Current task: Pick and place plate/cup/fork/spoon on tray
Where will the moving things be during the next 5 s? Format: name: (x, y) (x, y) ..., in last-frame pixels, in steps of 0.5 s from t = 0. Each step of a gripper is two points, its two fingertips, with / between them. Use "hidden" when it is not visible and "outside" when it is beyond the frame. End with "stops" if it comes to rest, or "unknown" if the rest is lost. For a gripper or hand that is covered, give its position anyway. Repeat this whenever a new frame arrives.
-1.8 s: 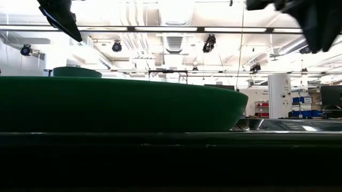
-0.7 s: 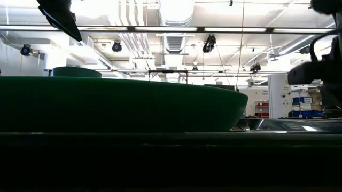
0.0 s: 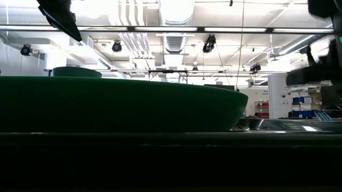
iridescent metal fork: (327, 117) (319, 42) (268, 79) (265, 122) (259, 124) (245, 120) (240, 117) (237, 116) (237, 116) (238, 117) (237, 120)
dark metal tray: (171, 155) (171, 155) (171, 155) (171, 155) (169, 152) (166, 147) stops
green cup: (77, 94) (77, 94) (77, 94) (77, 94) (75, 95) (71, 95) stops
robot's right gripper: outside (302, 37)/(302, 37) (293, 94)/(294, 94) (301, 140)/(301, 140) (283, 144)/(283, 144) (264, 133)/(264, 133) (255, 125)/(255, 125) (251, 129)/(251, 129) (253, 129)/(253, 129) (254, 129)/(255, 129) (251, 129)/(258, 130)

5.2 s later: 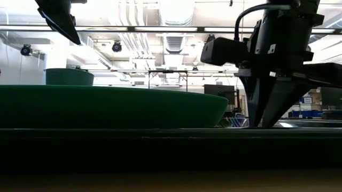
iridescent metal fork: (237, 121) (237, 121) (237, 121) (237, 121) (240, 121) (248, 121) stops
dark metal tray: (165, 146) (165, 146) (165, 146) (165, 146) (167, 146) (171, 142) (172, 142) stops
green plate: (81, 108) (81, 108) (81, 108) (81, 108) (87, 108) (108, 109) (113, 109) (113, 109) (113, 109) (113, 109) (119, 110)
green cup: (69, 95) (69, 95) (70, 95) (71, 95) (81, 96) (107, 99) (113, 99) stops
robot's left gripper: (79, 41)/(77, 37) (78, 56)/(76, 54) (54, 86)/(54, 86) (48, 109)/(48, 109) (52, 130)/(52, 130) (90, 119)/(90, 119) (99, 106)/(99, 106) (83, 87)/(83, 87) (71, 83)/(71, 83) stops
robot's right gripper: (250, 128)/(258, 129) (192, 18)/(194, 20) outside outside outside outside (226, 12)/(226, 12) (244, 86)/(244, 86) (230, 111)/(231, 111) (225, 109)/(225, 109) (236, 119)/(236, 119)

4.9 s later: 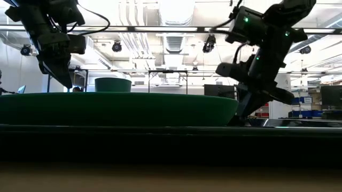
iridescent metal fork: (248, 121) (256, 121) (267, 119) hidden hidden hidden hidden (242, 117) stops
dark metal tray: (172, 142) (184, 139) (203, 134) (212, 133) (214, 133) (214, 133) (205, 132) (182, 130) (175, 130) stops
green plate: (113, 109) (143, 110) (184, 112) (195, 113) (198, 113) (198, 113) (189, 113) (163, 113) (156, 113) stops
green cup: (113, 99) (119, 100) (135, 101) (140, 101) (141, 101) (141, 101) (139, 102) (132, 102) stops
robot's left gripper: (71, 85)/(71, 85) (71, 85)/(71, 85) (70, 88)/(70, 88) (79, 89)/(79, 89) (93, 100)/(93, 100) (109, 109)/(109, 109) (110, 118)/(110, 118) (108, 119)/(108, 119) (111, 115)/(111, 115) (99, 68)/(99, 68) (73, 46)/(73, 46)
robot's right gripper: (232, 116)/(233, 116) (240, 125)/(240, 125) (242, 124)/(242, 124) (224, 108)/(225, 108) (195, 21)/(195, 21) (185, 15)/(185, 15) (185, 13)/(185, 13) (187, 9)/(187, 9) (187, 8)/(187, 9) (188, 4)/(188, 4) outside

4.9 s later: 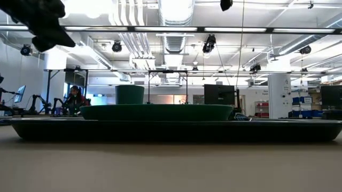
robot's left gripper: (77, 47)/(77, 47) (62, 35)/(62, 35) (60, 30)/(60, 30) (58, 31)/(58, 31) (42, 25)/(42, 25) (39, 14)/(39, 14) (55, 18)/(55, 18) (75, 21)/(75, 21) (79, 29)/(79, 29) (79, 41)/(79, 41) (74, 40)/(74, 40)
robot's right gripper: outside outside outside outside outside outside (261, 18)/(261, 18) (268, 25)/(268, 25) (261, 27)/(261, 27) (261, 43)/(261, 43) (265, 61)/(265, 62)

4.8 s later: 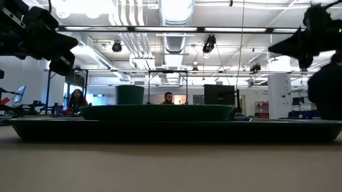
robot's left gripper: (75, 43)/(75, 43) (74, 41)/(74, 41) (74, 40)/(74, 40) (72, 38)/(72, 38) (70, 37)/(70, 37) (71, 36)/(71, 36) (77, 39)/(77, 39) (82, 49)/(82, 49) stops
robot's right gripper: (265, 52)/(265, 52) (264, 62)/(264, 62) (268, 60)/(268, 60) (278, 61)/(278, 61) (269, 55)/(269, 55) (267, 52)/(267, 52) (267, 53)/(267, 53) (267, 55)/(266, 55) stops

